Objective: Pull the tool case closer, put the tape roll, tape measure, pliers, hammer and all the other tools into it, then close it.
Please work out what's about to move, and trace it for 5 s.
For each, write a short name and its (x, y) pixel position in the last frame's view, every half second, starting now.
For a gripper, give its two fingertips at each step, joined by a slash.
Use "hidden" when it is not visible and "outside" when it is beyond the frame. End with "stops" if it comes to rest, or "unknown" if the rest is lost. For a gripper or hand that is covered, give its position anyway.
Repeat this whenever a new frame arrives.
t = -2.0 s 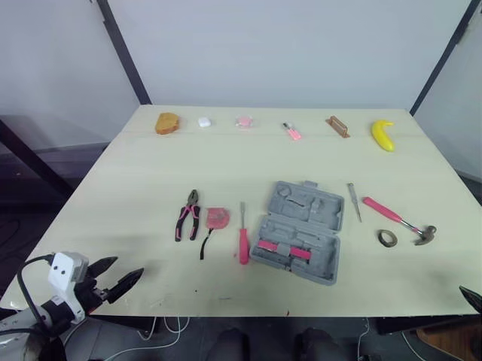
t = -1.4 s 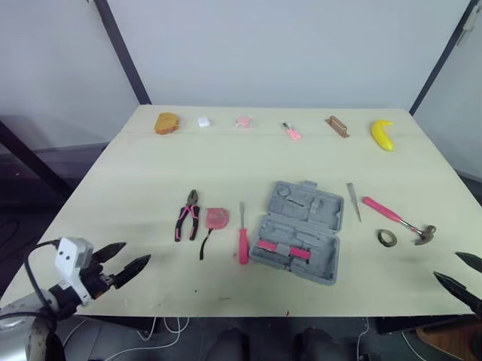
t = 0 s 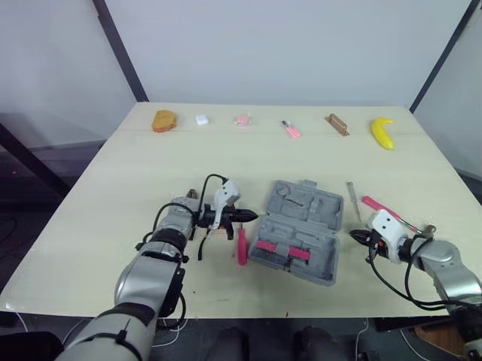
grey tool case: (298, 232) (297, 232) (296, 232) (294, 234) (291, 239) (290, 243) (291, 249) (287, 256) (283, 261) (280, 268) (279, 272)
pink-handled screwdriver: (243, 237) (243, 237) (243, 237) (242, 237) (240, 241) (237, 248) (232, 256) (226, 261) (219, 267) (214, 272) (212, 274)
left gripper: (258, 215)/(258, 217) (259, 215)/(260, 216) (263, 214)/(264, 215) (265, 216)/(265, 218) (260, 224)/(260, 225) (258, 230)/(258, 232) (257, 238)/(257, 239) (252, 245)/(252, 246) (247, 251)/(247, 253) (243, 257)/(243, 258) (242, 260)/(242, 262)
right gripper: (349, 234)/(349, 232) (337, 233)/(337, 232) (330, 233)/(330, 232) (329, 235)/(329, 233) (326, 239)/(326, 238) (325, 244)/(325, 242) (325, 247)/(325, 245) (322, 252)/(322, 250) (318, 255)/(318, 253) (315, 259)/(315, 258) (315, 263)/(315, 262)

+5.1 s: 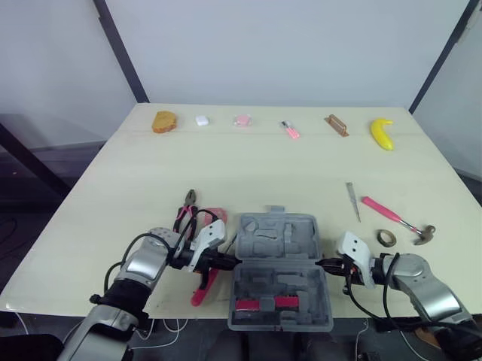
grey tool case: (279, 272) (280, 278) (280, 283) stops
pink-handled screwdriver: (212, 275) (209, 276) (206, 279) (205, 281) stops
left gripper: (242, 261)/(242, 262) (243, 266)/(243, 267) (242, 271)/(242, 272) (240, 273)/(240, 275) (241, 273)/(241, 275) (232, 273)/(232, 275) (192, 258)/(193, 260) (147, 265)/(159, 270) (127, 261)/(153, 273) (145, 246)/(165, 266) (181, 238)/(193, 269)
right gripper: (315, 264)/(315, 262) (316, 270)/(316, 268) (316, 274)/(316, 272) (316, 277)/(316, 275) (316, 279)/(316, 278) (334, 269)/(334, 268) (377, 258)/(378, 257) (413, 273)/(425, 268) (422, 279)/(451, 267) (417, 272)/(441, 256) (404, 266)/(419, 248)

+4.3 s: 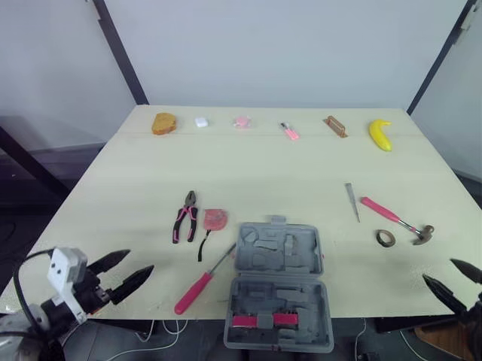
black tape roll: (387, 238) (387, 238) (387, 238) (387, 238) (390, 238) (320, 225) (268, 223) (242, 237) stops
left gripper: (130, 250)/(154, 265) (167, 242)/(182, 267) (203, 234)/(209, 270) (240, 226)/(236, 273) (246, 229)/(242, 277) (212, 224)/(221, 261) (184, 222)/(203, 252) (166, 226)/(191, 250) (168, 224)/(192, 250) (170, 225)/(194, 250) (175, 225)/(198, 250)
right gripper: (422, 274)/(450, 259) (409, 268)/(428, 251) (397, 263)/(406, 243) (384, 258)/(384, 235) (386, 244)/(389, 235) (314, 231)/(318, 223) (262, 228)/(266, 221) (238, 242)/(242, 235) (238, 243)/(242, 235) (239, 243)/(242, 235) (235, 238)/(240, 229)

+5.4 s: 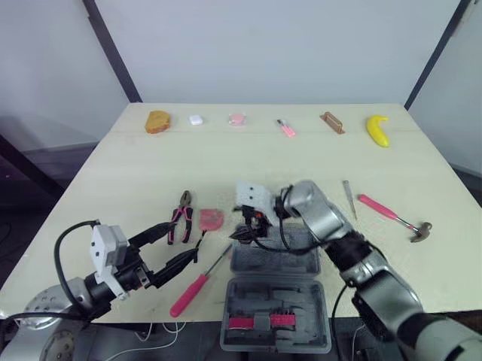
left gripper: (177, 223)/(199, 248) (175, 221)/(196, 246) (176, 222)/(197, 247) (178, 222)/(197, 248) (180, 224)/(199, 250) (171, 226)/(191, 249) (144, 236)/(166, 254) (119, 251)/(144, 264) (114, 255)/(140, 267) (130, 247)/(154, 262) (157, 242)/(182, 255)
right gripper: (229, 238)/(235, 231) (237, 237)/(239, 234) (240, 235)/(242, 232) (241, 238)/(242, 235) (241, 237)/(242, 234) (266, 220)/(269, 215) (340, 226)/(347, 221) (415, 258)/(431, 253) (439, 280)/(466, 272) (421, 271)/(447, 258) (383, 257)/(403, 236)

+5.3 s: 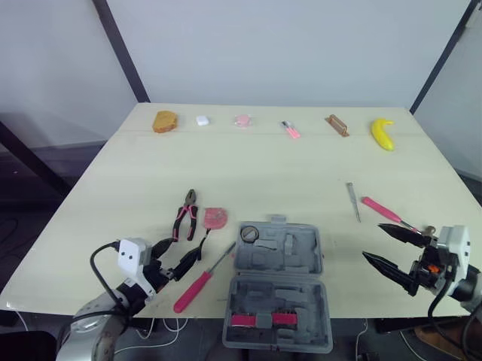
pink tape measure: (215, 218) (215, 218) (215, 218) (215, 217) (209, 225) (198, 249) (190, 266) (186, 274) (183, 278) stops
left gripper: (173, 238)/(202, 247) (189, 229)/(216, 235) (196, 229)/(212, 232) (202, 229)/(208, 229) (201, 239)/(204, 240) (186, 264)/(189, 265) (181, 284)/(185, 285) (178, 292)/(183, 293) (174, 294)/(182, 297) (173, 277)/(179, 297) (171, 261)/(177, 296)
right gripper: (362, 252)/(378, 225) (346, 250)/(359, 218) (343, 250)/(356, 217) (341, 250)/(353, 216) (328, 254)/(339, 215) (316, 258)/(322, 216) (313, 262)/(316, 218) (314, 271)/(314, 226) (314, 279)/(312, 232) (311, 276)/(310, 229) (307, 273)/(308, 226)

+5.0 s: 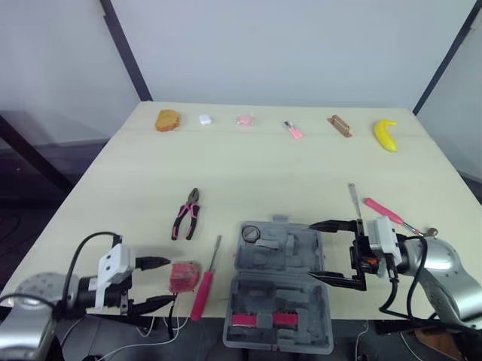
pink tape measure: (184, 278) (184, 278) (183, 278) (182, 274) (193, 250) (251, 227) (273, 224) (287, 228) (301, 235) (337, 258) (346, 268)
left gripper: (171, 261)/(177, 296) (181, 257)/(179, 293) (186, 261)/(182, 296) (187, 260)/(183, 291) (198, 235)/(194, 267) (254, 212)/(251, 244) (278, 210)/(275, 240) (278, 212)/(276, 246) (272, 214)/(270, 254) (259, 230)/(253, 275) (258, 240)/(251, 289)
right gripper: (307, 273)/(308, 226) (304, 267)/(305, 221) (303, 266)/(304, 220) (301, 265)/(303, 219) (298, 258)/(304, 220) (293, 240)/(305, 224) (279, 228)/(292, 224) (288, 228)/(298, 226) (306, 233)/(314, 232) (342, 254)/(347, 255) (349, 264)/(353, 265)

